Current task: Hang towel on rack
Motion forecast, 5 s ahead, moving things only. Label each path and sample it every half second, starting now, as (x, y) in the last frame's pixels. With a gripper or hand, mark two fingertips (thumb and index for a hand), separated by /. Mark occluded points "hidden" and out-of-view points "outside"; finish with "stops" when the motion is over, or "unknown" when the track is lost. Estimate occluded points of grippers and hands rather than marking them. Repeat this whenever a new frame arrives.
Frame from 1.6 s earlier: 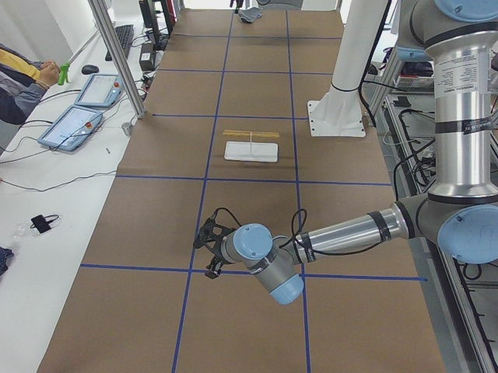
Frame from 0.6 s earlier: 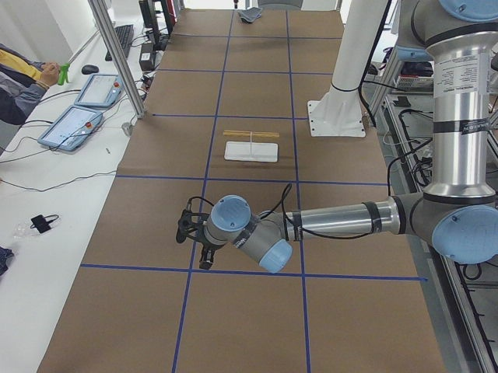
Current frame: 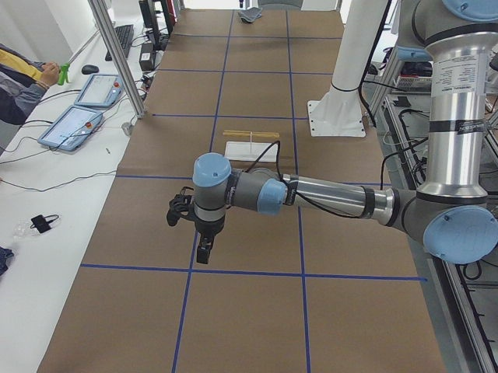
grey and blue towel: (250, 15) (250, 15) (250, 15) (250, 15) (250, 15) (250, 15) (250, 15) (249, 15) (248, 16) (229, 20) (219, 36)
robot's left gripper: (205, 262)/(212, 236) (226, 254)/(230, 228) (226, 251)/(229, 224) (225, 250)/(228, 223) (223, 249)/(226, 222) (222, 249)/(226, 222) (222, 248)/(226, 222) (222, 249)/(226, 222) (220, 249)/(225, 222) (220, 249)/(224, 222) (210, 241)/(215, 214)
robot's right gripper: (242, 10)/(243, 4) (246, 11)/(247, 6) (250, 11)/(251, 5) (253, 16)/(253, 9) (245, 12)/(245, 6) (244, 15)/(246, 9) (241, 17)/(245, 12) (242, 22)/(245, 17) (241, 21)/(242, 20) (227, 17)/(227, 17) (216, 29)/(216, 28)

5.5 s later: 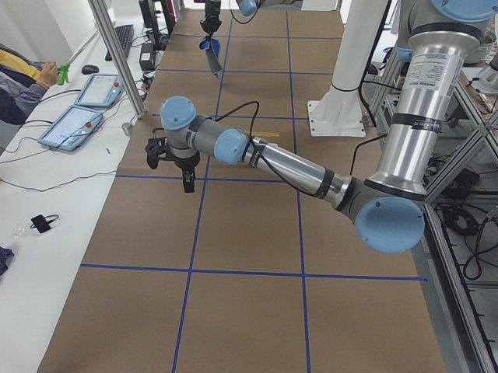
grey and blue towel: (212, 54) hidden hidden hidden hidden (209, 69) (209, 67) (209, 65) (209, 63) (210, 69) (214, 90)
robot's left gripper: (191, 191)/(192, 167) (198, 137)/(194, 116) (207, 114)/(206, 94) (210, 102)/(214, 81) (213, 99)/(218, 79) (220, 98)/(210, 79) (217, 97)/(201, 84) (219, 95)/(203, 83) (215, 90)/(207, 84) (211, 87)/(211, 87) (214, 89)/(214, 89)
robot's right gripper: (209, 42)/(209, 42) (208, 54)/(209, 54) (208, 61)/(209, 61) (208, 61)/(209, 61) (208, 60)/(209, 61) (208, 59)/(209, 60) (206, 57)/(207, 57) (205, 55)/(206, 55) (206, 53)/(207, 53) (207, 52)/(209, 53) (213, 44)/(226, 49)

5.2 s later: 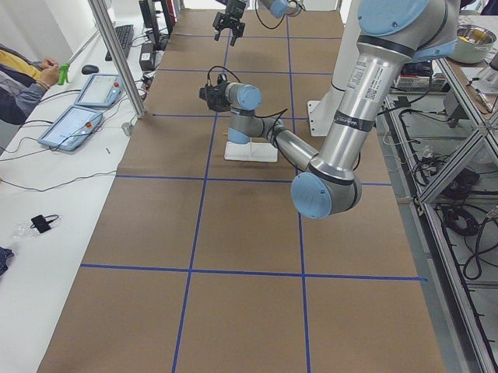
grey and blue towel: (216, 100) (226, 105) (236, 110) (246, 113) (255, 114) (264, 115) (264, 123) (257, 127) (253, 131) (251, 135) (249, 138)
human hand on the right: (54, 66)/(59, 68) (50, 63)/(55, 65) (46, 60)/(51, 62) (44, 58)/(49, 60) stops
robot's left gripper: (217, 89)/(217, 89) (226, 92)/(226, 91) (230, 91)/(231, 90) (243, 95)/(243, 95) (254, 88)/(254, 88) (256, 93)/(256, 92) (254, 106)/(254, 106) (249, 114)/(249, 114) (245, 125)/(245, 125) (239, 133)/(239, 133) (238, 138)/(238, 137)

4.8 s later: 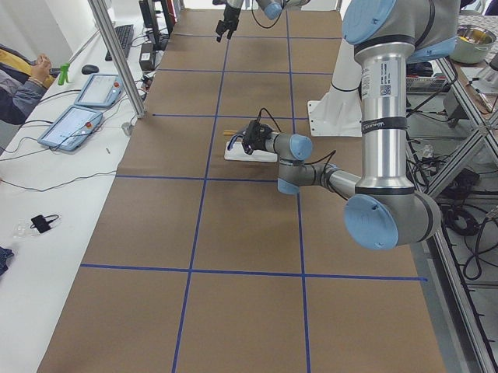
human hand on the right: (44, 57)/(48, 59) (43, 57)/(47, 58) (43, 57)/(47, 58) (43, 57)/(47, 57) (42, 57)/(46, 54) (44, 59)/(48, 59) (46, 63)/(52, 67) (47, 65)/(53, 70) stops
robot's left gripper: (238, 136)/(238, 135) (237, 141)/(238, 138) (234, 157)/(239, 139) (229, 171)/(234, 150) (208, 187)/(212, 165) (196, 218)/(204, 197) (201, 235)/(211, 213) (208, 252)/(221, 229) (210, 268)/(221, 242) (209, 271)/(219, 244) (204, 270)/(215, 244)
robot's right gripper: (218, 43)/(228, 41) (222, 43)/(230, 39) (224, 42)/(231, 37) (226, 41)/(233, 35) (229, 37)/(235, 30) (233, 33)/(237, 25) (236, 24)/(238, 16) (243, 16)/(244, 9) (249, 14)/(248, 8) (246, 14)/(246, 8) (243, 15)/(244, 9)

